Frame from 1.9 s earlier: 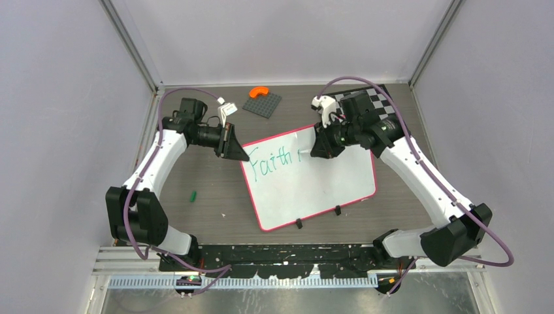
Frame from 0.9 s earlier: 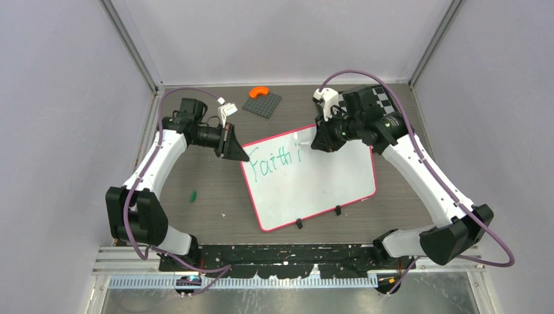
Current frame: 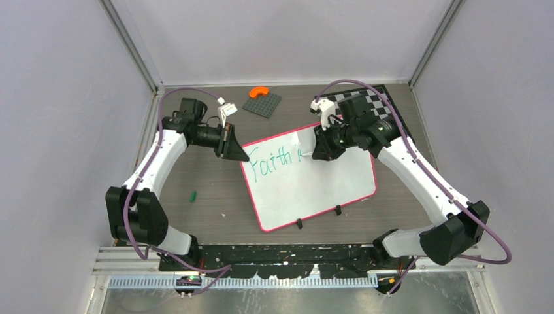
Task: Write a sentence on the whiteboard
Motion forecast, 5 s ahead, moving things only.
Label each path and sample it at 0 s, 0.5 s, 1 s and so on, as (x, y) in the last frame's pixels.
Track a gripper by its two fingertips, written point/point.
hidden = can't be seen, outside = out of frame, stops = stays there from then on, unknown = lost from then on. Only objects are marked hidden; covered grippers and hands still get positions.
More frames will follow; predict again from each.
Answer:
white marker with green ink: (317, 154) (317, 149) (320, 148) (321, 147) (326, 144) (330, 146) (333, 146) (334, 139) (335, 151) (336, 150) (340, 144)
robot's right gripper: (315, 155)/(317, 154) (315, 151)/(317, 149) (318, 150)/(321, 148) (320, 154)/(322, 152) (330, 141)/(332, 140) (329, 144)/(331, 142) (331, 150)/(333, 149) (332, 139)/(335, 137) (333, 154)/(336, 152) (326, 154)/(328, 152) (339, 146)/(341, 145)

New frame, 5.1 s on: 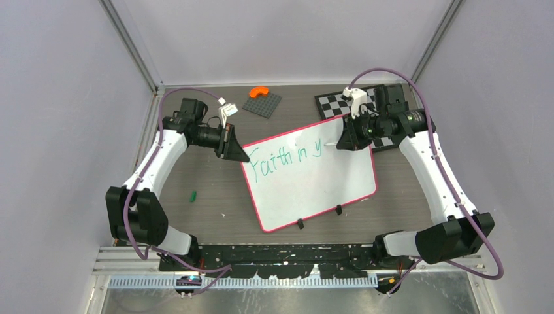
white marker with green ink: (340, 143) (339, 142) (341, 145) (342, 141) (339, 141) (343, 141) (344, 139) (345, 143) (347, 137) (348, 143) (349, 137)
robot's right gripper: (339, 146)/(341, 145) (337, 144)/(339, 142) (339, 149)/(341, 147) (340, 144)/(342, 142) (337, 144)/(339, 143) (342, 143)/(344, 142) (343, 141)/(345, 140) (344, 150)/(346, 149) (345, 139)/(347, 137) (347, 148)/(349, 147) (349, 139)/(351, 138)

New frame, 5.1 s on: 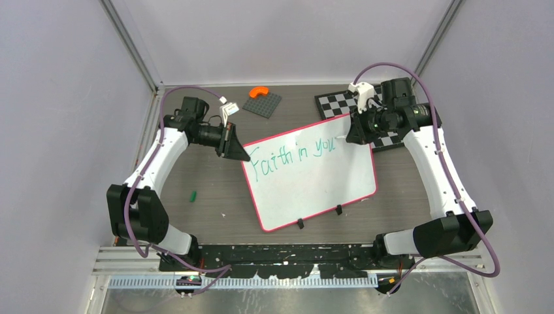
red-framed whiteboard: (311, 171) (311, 170) (311, 170) (311, 170) (311, 171) (311, 171) (311, 171) (311, 170) (310, 166) (308, 160) (308, 160)
white marker with green ink: (350, 136) (350, 142) (351, 141) (352, 135) (335, 159) (318, 180) (308, 190) (299, 196) (299, 192) (300, 186) (295, 182)
robot's right gripper: (349, 139)/(351, 138) (348, 148)/(350, 146) (348, 144)/(351, 143) (351, 138)/(353, 136) (336, 152)/(338, 151) (315, 185)/(316, 183) (306, 194)/(307, 192) (295, 199)/(296, 196) (297, 195)/(298, 192) (298, 186)/(300, 183) (292, 185)/(294, 182)

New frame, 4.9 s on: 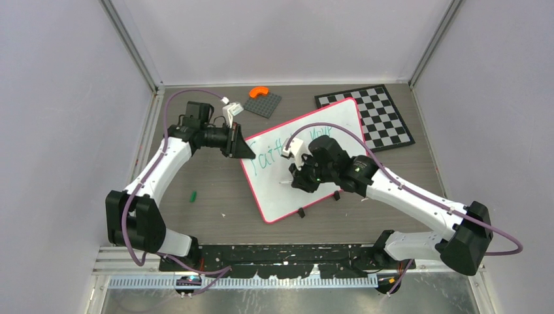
robot's right gripper: (293, 184)/(295, 182) (290, 185)/(292, 183) (290, 185)/(292, 182) (291, 184)/(292, 182) (292, 183)/(293, 181) (294, 184)/(295, 182) (293, 197)/(294, 195) (288, 191)/(289, 189) (289, 180)/(291, 178) (297, 183)/(298, 180) (297, 185)/(299, 182)

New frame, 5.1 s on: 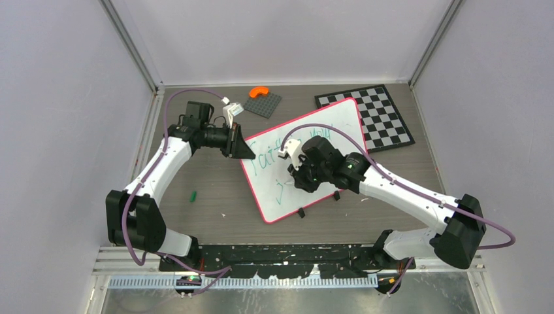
white marker with green ink: (299, 182) (299, 185) (300, 185) (299, 180) (301, 177) (303, 175) (306, 183) (308, 177) (310, 179) (312, 179) (313, 176)
robot's right gripper: (297, 185)/(298, 182) (297, 187)/(299, 185) (301, 187)/(302, 185) (299, 182)/(300, 179) (300, 179)/(301, 177) (301, 178)/(303, 176) (306, 185)/(307, 183) (307, 177)/(309, 174) (308, 181)/(310, 178) (313, 182)/(314, 180) (312, 176)/(313, 174)

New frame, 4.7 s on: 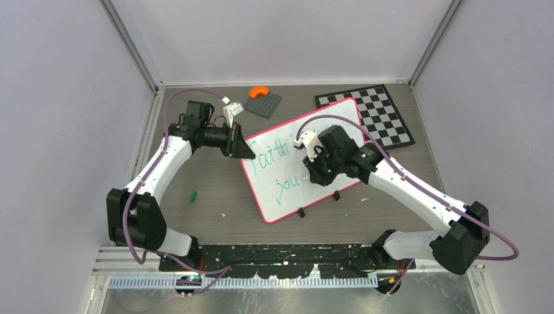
white marker with green ink: (313, 177) (313, 175) (315, 180) (316, 176) (318, 174) (320, 177) (322, 174) (323, 172) (325, 175) (329, 171) (328, 165)
robot's right gripper: (313, 180)/(314, 177) (311, 176)/(313, 174) (314, 184)/(316, 181) (315, 176)/(317, 174) (316, 176)/(318, 174) (319, 179)/(321, 176) (318, 173)/(320, 171) (323, 175)/(325, 173) (324, 178)/(326, 176) (327, 174)/(329, 172) (327, 165)/(329, 163)

